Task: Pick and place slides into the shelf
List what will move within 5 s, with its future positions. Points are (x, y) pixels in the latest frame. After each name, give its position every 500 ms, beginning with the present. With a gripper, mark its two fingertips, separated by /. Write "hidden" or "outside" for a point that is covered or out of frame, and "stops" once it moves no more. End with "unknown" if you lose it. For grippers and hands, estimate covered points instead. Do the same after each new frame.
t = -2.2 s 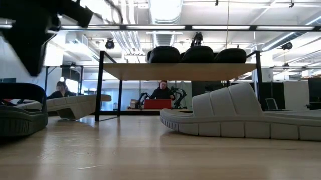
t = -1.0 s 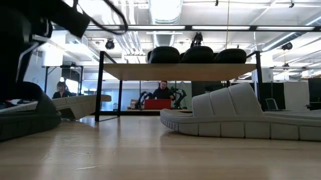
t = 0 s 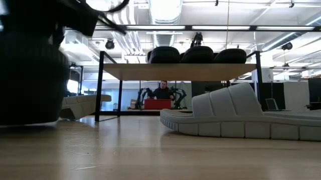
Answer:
black slide sandal: (29, 81) (86, 21) (122, 22) (129, 47) (125, 53) (127, 47) (133, 18) (133, 33) (132, 48) (128, 47) (127, 46)
robot's left gripper: (50, 80)/(50, 80) outside (130, 7)/(130, 7) (140, 43)/(140, 43) (137, 55)/(137, 55) (137, 50)/(136, 56) (129, 9)/(132, 12) (139, 34)/(141, 39) (135, 38)/(136, 43) (133, 44)/(133, 46) (134, 42)/(134, 42)

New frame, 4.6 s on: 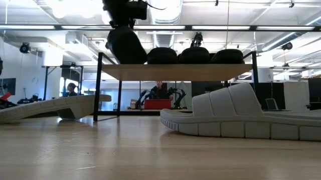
black slide sandal: (127, 46) (128, 47) (128, 54) (127, 55) (127, 56) (126, 57) (126, 57) (126, 57) (127, 57) (129, 59) (129, 59)
robot's left gripper: (134, 43)/(133, 44) (134, 44)/(134, 44) (137, 52)/(136, 53) (136, 51)/(135, 53) (139, 52)/(138, 55) (134, 43)/(133, 50) (121, 27)/(121, 19) (121, 45)/(120, 44) (126, 58)/(126, 58) (129, 53)/(129, 53) (111, 9)/(111, 9)
robot's right gripper: outside outside outside outside outside outside outside outside outside outside outside/(288, 5)

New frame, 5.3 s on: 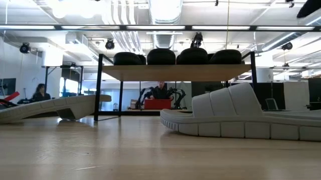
light grey slide sandal: (242, 116) (242, 116) (239, 115) (213, 89) (221, 104) (211, 114) (211, 114) (183, 111) (167, 112) stops
robot's left gripper: outside (80, 22)/(80, 22) (68, 32)/(68, 32) (61, 31)/(61, 31) (61, 31)/(61, 31) (62, 33)/(62, 33) (62, 33)/(62, 33) (62, 33)/(62, 33) (58, 33)/(58, 33) (71, 55)/(71, 55) (114, 108)/(114, 108)
robot's right gripper: (289, 5)/(299, 18) (259, 62)/(284, 84) (205, 92)/(219, 104) (179, 75)/(179, 76) (183, 79)/(198, 88) (235, 66)/(242, 67) (318, 92)/(318, 92) (247, 113)/(247, 113) (178, 75)/(178, 75) (214, 71)/(214, 71) (210, 95)/(210, 95)

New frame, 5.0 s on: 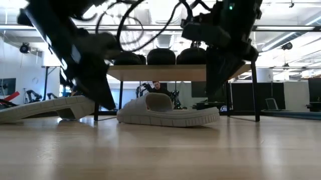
light grey slide sandal: (167, 112) (175, 112) (193, 111) (184, 111) (174, 111) (163, 111) (162, 111) (162, 111) (162, 111) (163, 110) (165, 110)
robot's left gripper: (114, 108)/(114, 108) (136, 116)/(136, 116) (132, 101)/(132, 101) (116, 87)/(116, 87) (115, 104)/(115, 104) (114, 104)/(114, 104) (113, 105)/(113, 105) (113, 105)/(113, 105) (60, 79)/(60, 79) (61, 54)/(61, 54) (60, 62)/(60, 62)
robot's right gripper: (210, 95)/(210, 95) (192, 119)/(192, 119) (171, 85)/(171, 85) (242, 114)/(242, 114) (203, 111)/(203, 111) (194, 107)/(194, 107) (188, 105)/(188, 105) (207, 65)/(207, 65) (170, 103)/(170, 103) (160, 122)/(160, 122) (170, 117)/(170, 117)

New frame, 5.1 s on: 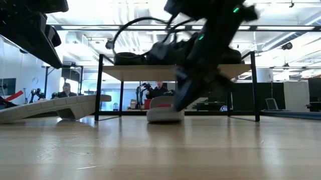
light grey slide sandal: (56, 107) (56, 107) (56, 107) (56, 107) (56, 107) (56, 107) (56, 108) (56, 108) (57, 108) (61, 106) (65, 105)
robot's left gripper: (59, 64)/(59, 64) (57, 71)/(57, 71) (57, 72)/(57, 72) (58, 72)/(58, 72) (60, 71)/(60, 71) (59, 71)/(59, 71) (53, 61)/(53, 61) (61, 74)/(58, 79) (60, 98)/(58, 107) (60, 94)/(57, 104) (56, 88)/(56, 89)
robot's right gripper: (177, 112)/(177, 112) (190, 110)/(190, 110) (179, 103)/(179, 103) (170, 90)/(170, 90) (158, 114)/(158, 114) (157, 104)/(157, 104) (167, 69)/(170, 70) (202, 55)/(217, 59) (208, 57)/(225, 61) (210, 59)/(227, 63) (211, 60)/(228, 64)

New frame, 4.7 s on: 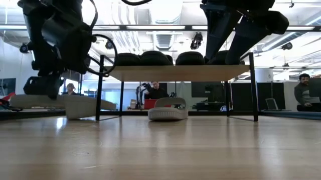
light grey slide sandal: (64, 105) (65, 105) (59, 106) (57, 107) (57, 107) (57, 107) (57, 107) (59, 106) (63, 103) (65, 104) (64, 106)
robot's left gripper: (58, 90)/(55, 97) (58, 81)/(58, 81) (59, 74)/(59, 75) (57, 80)/(55, 87) (60, 94)/(56, 103) (52, 108)/(47, 117) (51, 102)/(44, 112) (63, 96)/(58, 106) (68, 88)/(64, 99) (71, 86)/(67, 97) (65, 88)/(61, 99)
robot's right gripper: (210, 60)/(227, 64) (211, 60)/(228, 64) (211, 62)/(228, 66) (215, 68)/(231, 70) (222, 75)/(238, 76) (224, 80)/(240, 81) (224, 81)/(240, 82) stops

